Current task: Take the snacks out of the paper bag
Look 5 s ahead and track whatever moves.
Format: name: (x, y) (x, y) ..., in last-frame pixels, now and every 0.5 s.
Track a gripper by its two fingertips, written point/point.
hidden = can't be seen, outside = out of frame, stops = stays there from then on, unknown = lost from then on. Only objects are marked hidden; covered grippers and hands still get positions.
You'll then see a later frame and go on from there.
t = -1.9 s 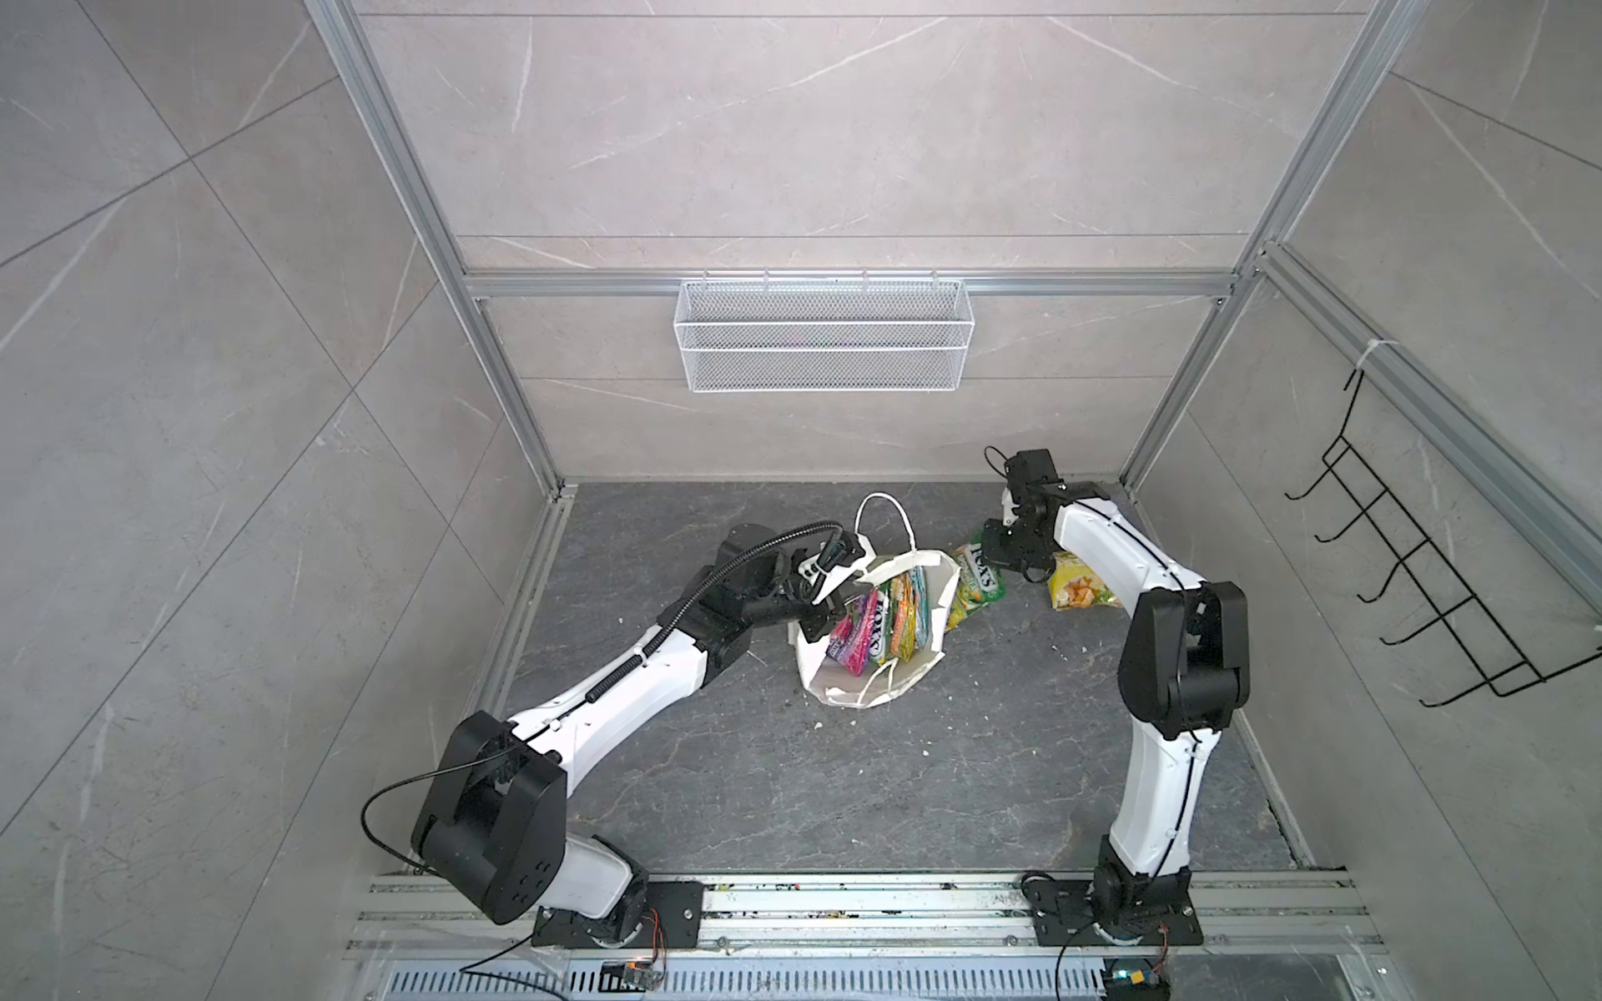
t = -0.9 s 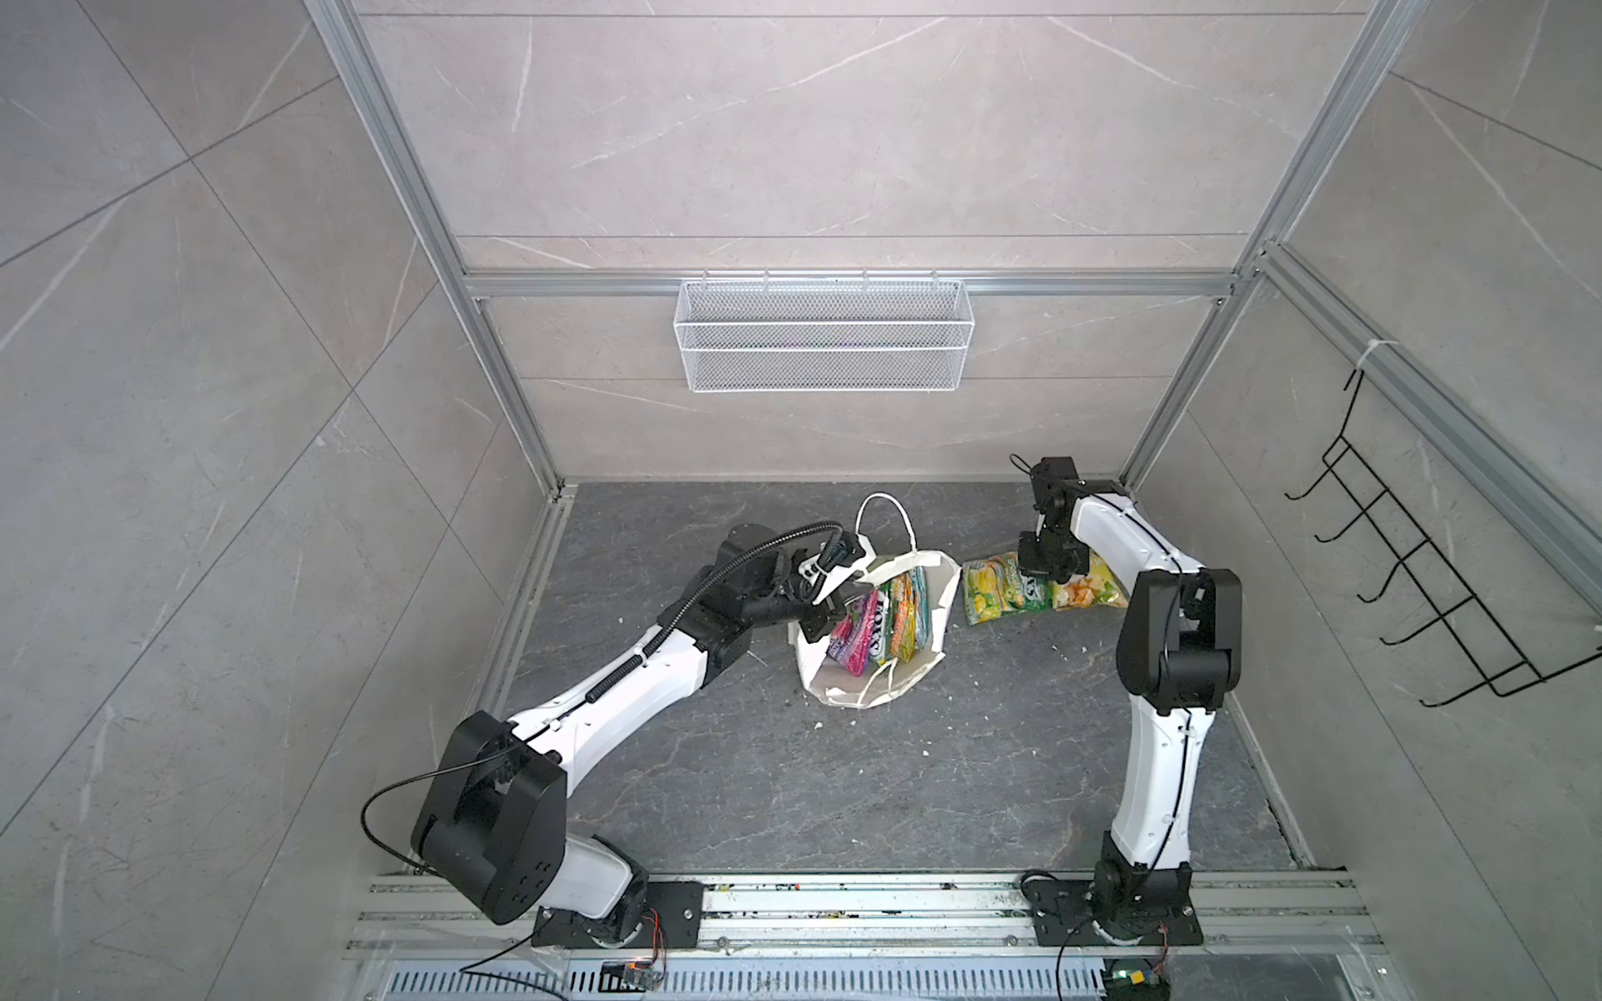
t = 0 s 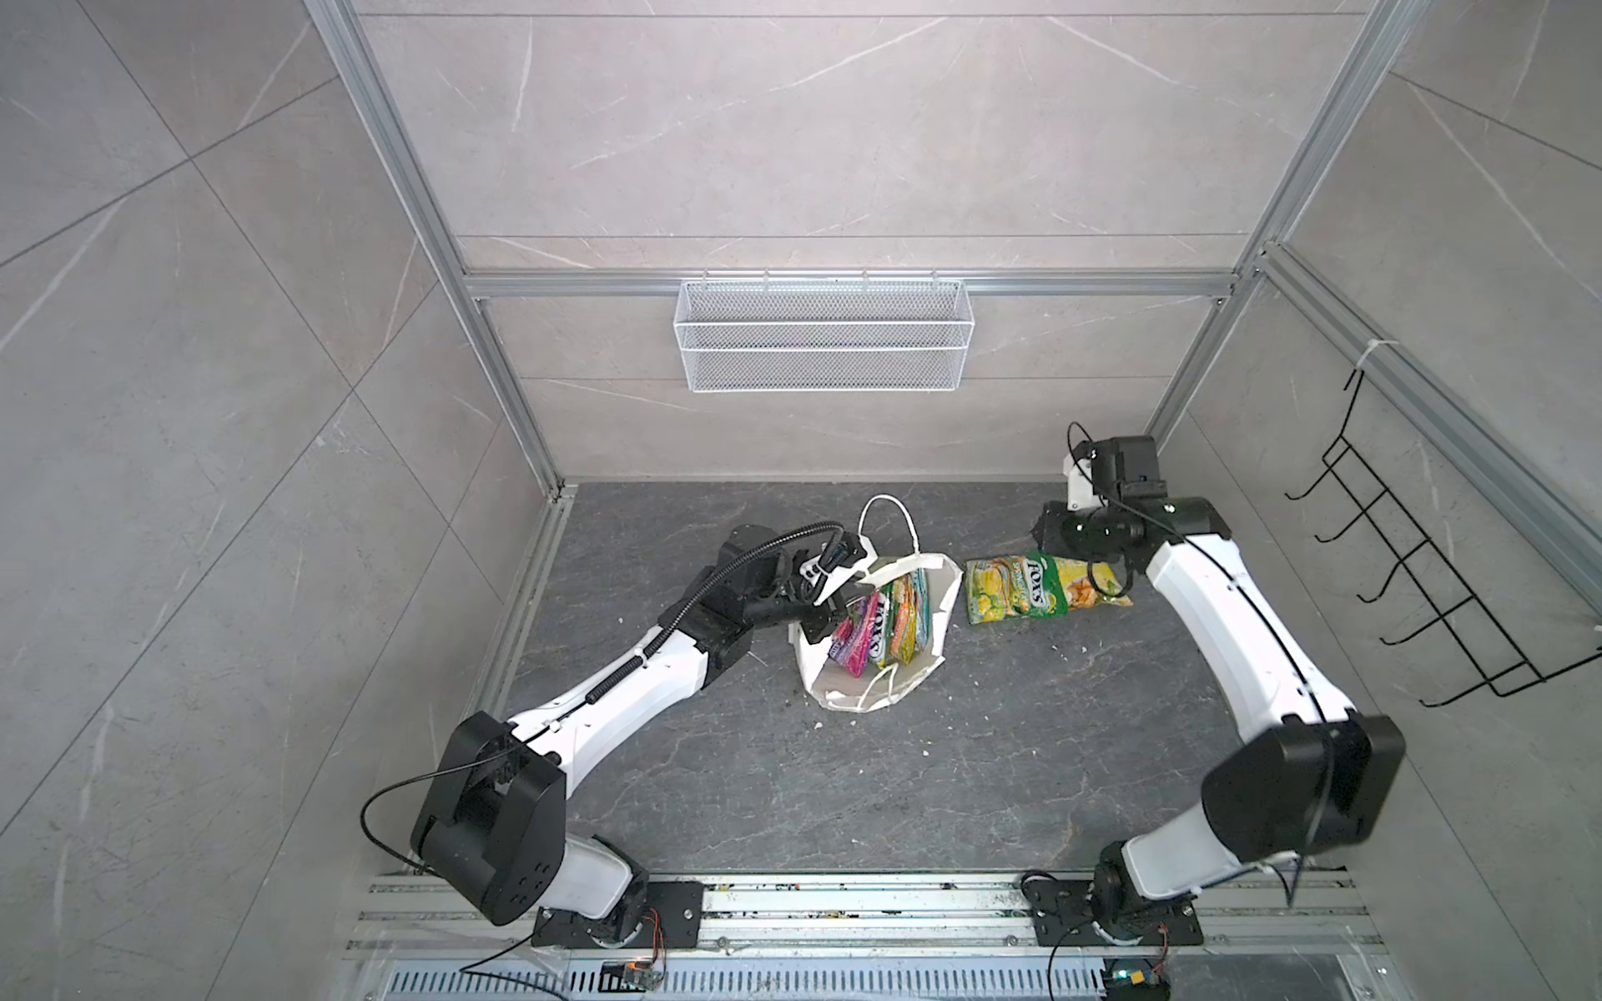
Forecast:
white paper bag with printed side: (869, 628) (867, 635) (867, 640) (870, 644) (871, 643) (871, 639) (869, 638) (866, 638) (866, 638) (864, 622) (829, 604)
pink Fox's packet: (861, 633) (861, 638) (863, 642) (865, 644) (862, 643) (861, 638) (867, 629) (882, 621) (900, 623) (962, 600) (950, 586)
green and yellow Fox's packet: (894, 626) (895, 631) hidden hidden hidden hidden hidden (861, 638) (863, 633) (864, 626) (825, 613)
orange Fox's packet: (906, 618) (908, 627) hidden hidden hidden (911, 614) (911, 613) hidden hidden (894, 616) (855, 602)
robot's left gripper: (875, 587)/(875, 587) (873, 591)/(873, 592) (871, 594)/(871, 595) (871, 595)/(872, 595) (872, 591)/(872, 591) (870, 588)/(870, 588) (870, 584)/(871, 584) (870, 586)/(870, 586) (869, 586)/(869, 586) (859, 570)/(859, 570) (810, 537)/(810, 537)
robot's right gripper: (1034, 533)/(1057, 536) (920, 586)/(935, 578) (873, 642)/(888, 638) (864, 652)/(882, 652) (853, 650)/(871, 652) (860, 642)/(866, 643) (866, 638)/(866, 638) (886, 627)/(887, 627) (896, 619)/(897, 619) (961, 597)/(962, 597) (1007, 570)/(1008, 570)

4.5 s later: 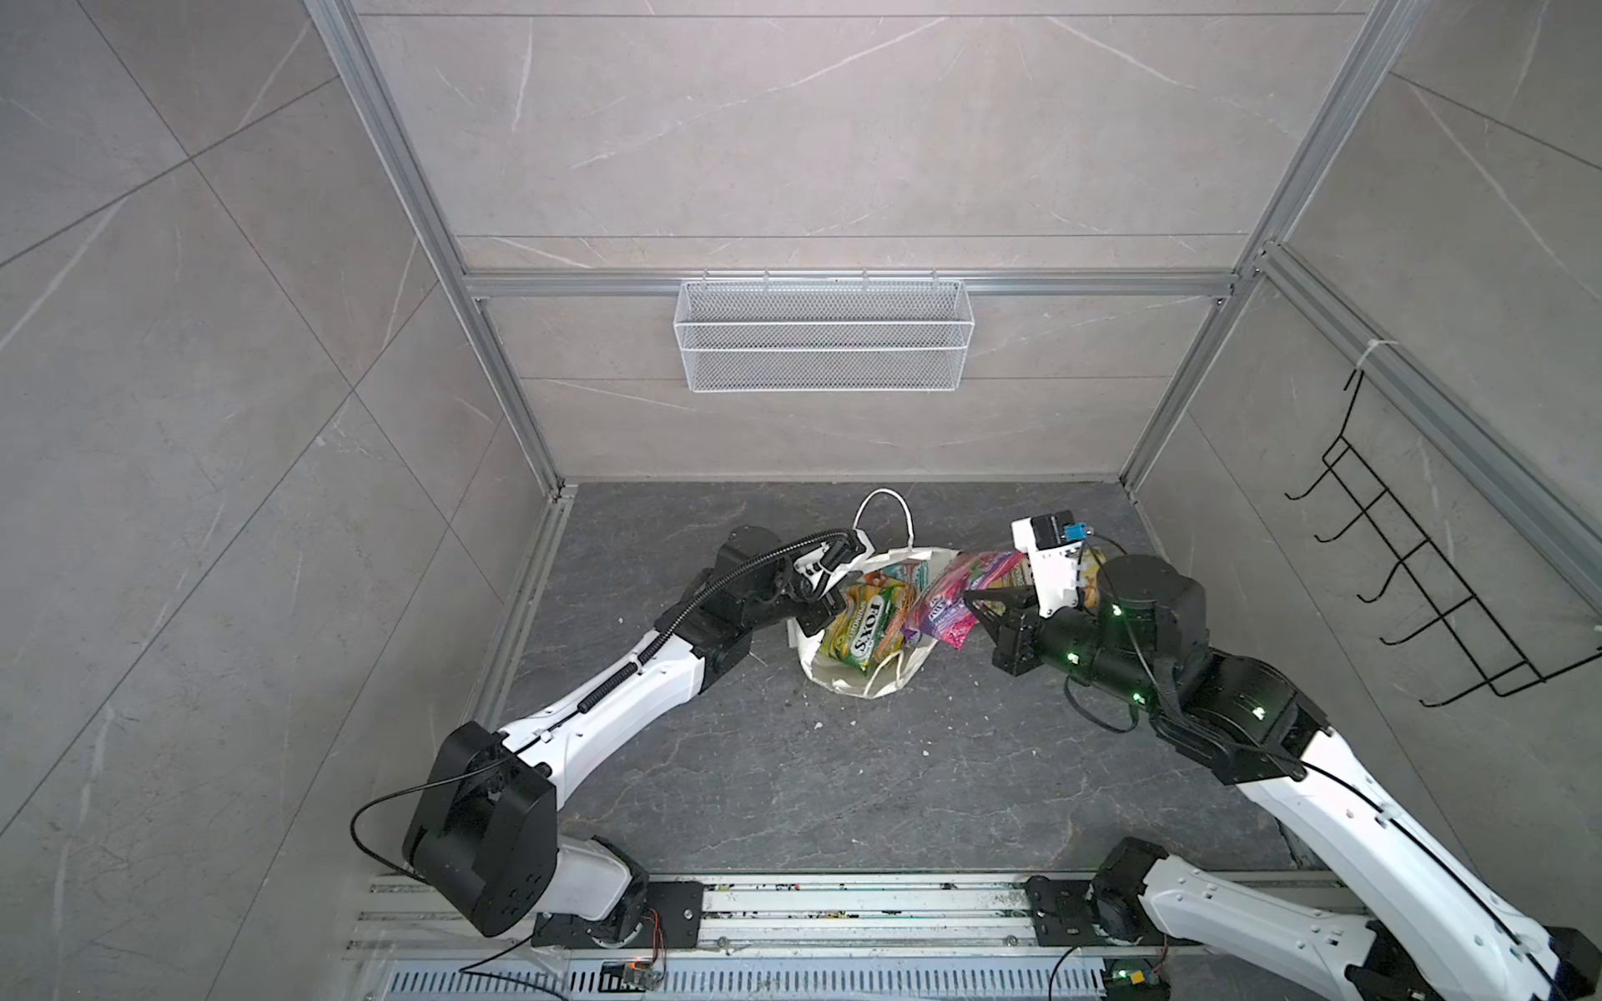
white paper bag with printed side: (864, 621) (827, 603) (790, 585) (766, 580) (768, 601) (770, 616) stops
pink Fox's packet: (966, 598) (948, 585) (930, 572) (917, 572) (914, 598) (914, 615) (922, 611) (924, 611) (924, 614) (924, 611) (925, 601)
green and yellow Fox's packet: (864, 626) (822, 612) (781, 597) (756, 592) (762, 605) (767, 614) stops
orange Fox's packet: (894, 616) (852, 601) (811, 586) (785, 581) (789, 597) (792, 609) stops
robot's left gripper: (858, 569)/(858, 569) (804, 534)/(804, 534) (750, 479)/(750, 479) (774, 557)/(774, 557) (765, 570)/(765, 570) (769, 575)/(769, 575) stops
robot's right gripper: (967, 595)/(967, 595) (1006, 569)/(1007, 569) (948, 554)/(949, 554) (924, 548)/(924, 548) (927, 603)/(927, 603) (940, 635)/(941, 636) (923, 622)/(933, 637) (919, 587)/(939, 606) (911, 622)/(928, 623) (918, 655)/(935, 656) (916, 636)/(934, 639)

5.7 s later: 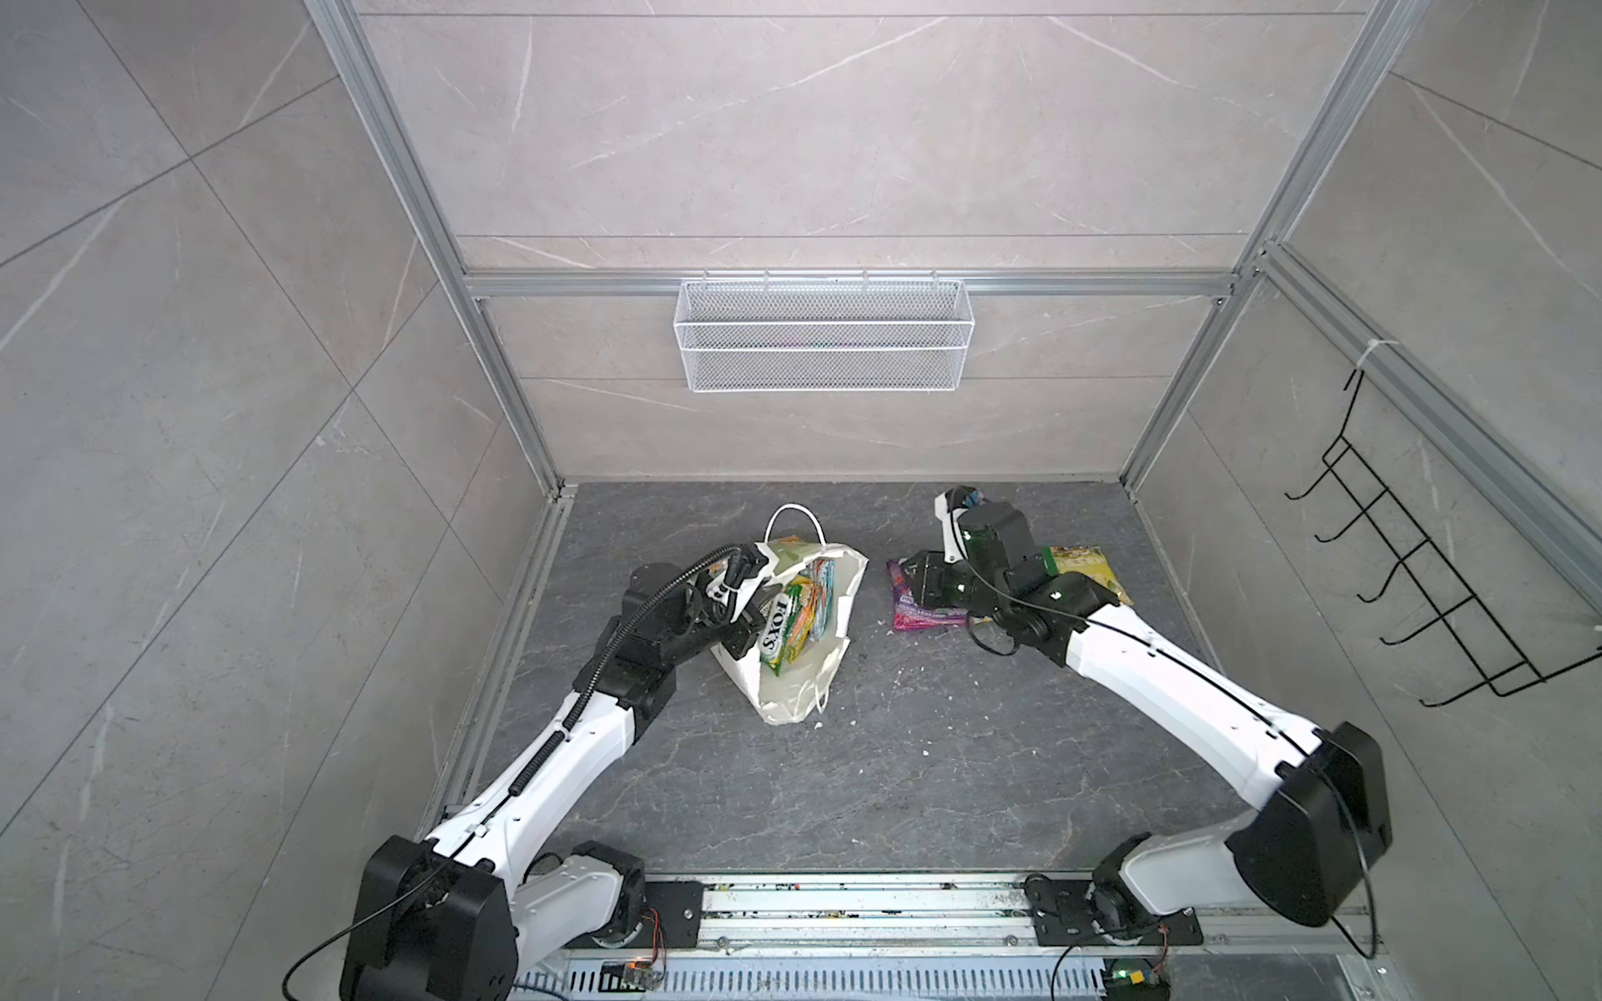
green and yellow Fox's packet: (781, 626) (786, 628) (790, 626) (800, 623) (805, 621) (812, 618) (816, 619) (816, 621) (816, 621) hidden hidden
robot's right gripper: (902, 569)/(921, 570) (800, 633)/(810, 630) (807, 651)/(812, 650) (827, 639)/(834, 638) (814, 634)/(822, 634) (805, 643)/(818, 645) (807, 636)/(822, 638) (795, 661)/(811, 662) (789, 631)/(810, 636) (792, 624)/(814, 632) (797, 624)/(801, 625)

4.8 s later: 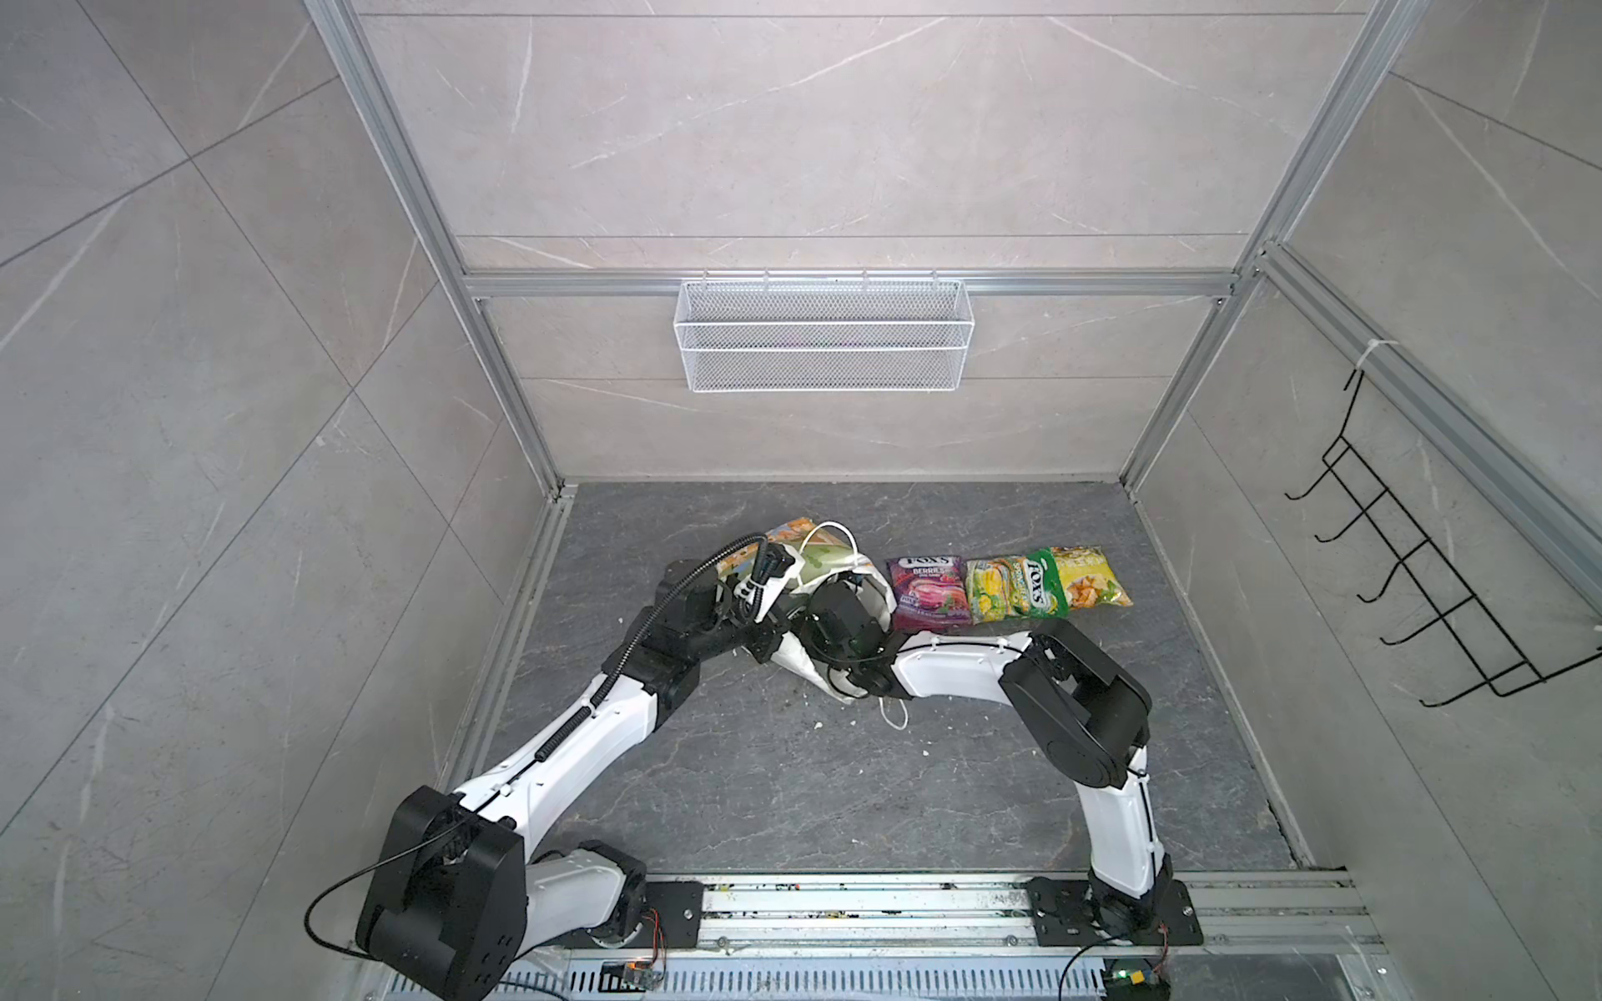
green and yellow Fox's packet: hidden hidden (829, 618) (850, 622) (903, 624) (1035, 618) (1090, 629) (1096, 643) (1106, 656) stops
robot's right gripper: (794, 623)/(807, 628) (807, 629)/(808, 629) (831, 639)/(832, 639) (849, 635)/(850, 635) (896, 635)/(897, 635) (1038, 622)/(1039, 623) (1112, 626)/(1112, 627) (1115, 634)/(1116, 635) (1118, 668)/(1119, 669) (1109, 690)/(1112, 694) (1105, 697)/(1109, 704)

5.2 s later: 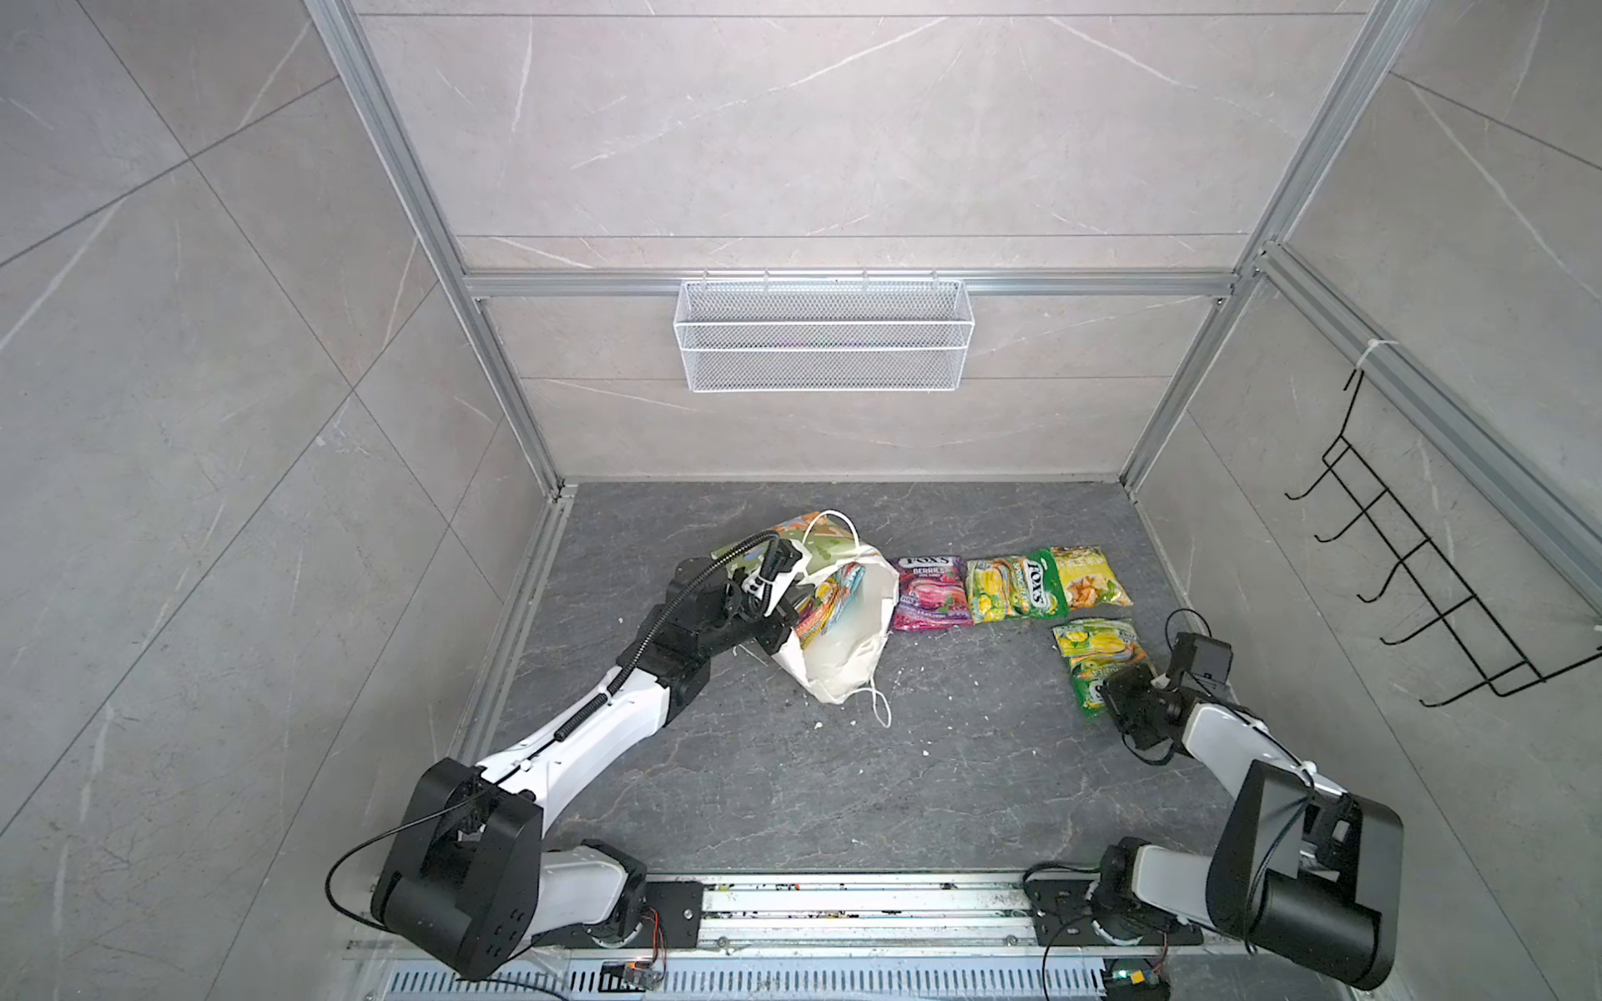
robot's right gripper: (1103, 693)/(1108, 702) (1102, 676)/(1113, 704) (1124, 648)/(1131, 667) (932, 622)/(937, 622) (831, 674)/(832, 674) (824, 638)/(825, 639) (803, 631)/(820, 636) (799, 632)/(815, 640) (803, 630)/(805, 631) (825, 630)/(825, 630) (849, 631)/(850, 631)

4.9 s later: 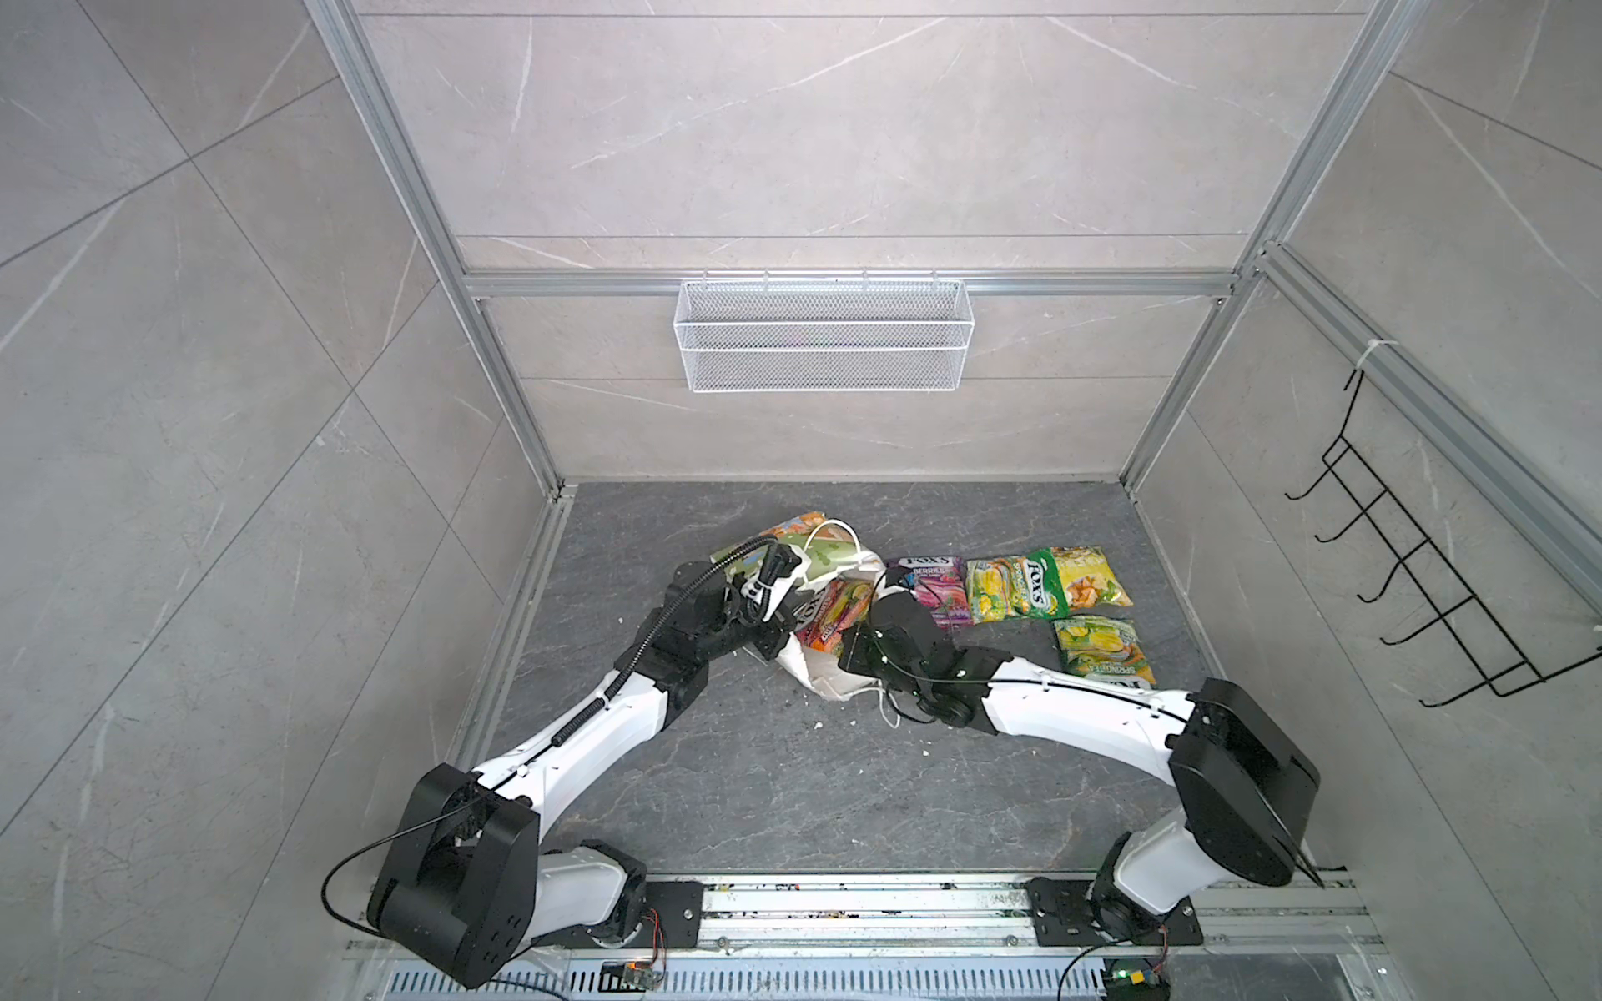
orange Fox's packet: (841, 613) (876, 621) (912, 630) (956, 639) (1000, 649) (1009, 649) (1011, 652) stops
robot's right gripper: (845, 634)/(846, 634) (863, 632)/(864, 632) (928, 633)/(929, 633) (1022, 640)/(1023, 640) (1017, 642)/(1019, 642) (1014, 643)/(1015, 644) (1023, 685)/(1024, 685) (1020, 689)/(1022, 690) (1020, 692)/(1025, 696) (1007, 683)/(1015, 691) (984, 660)/(1014, 683)

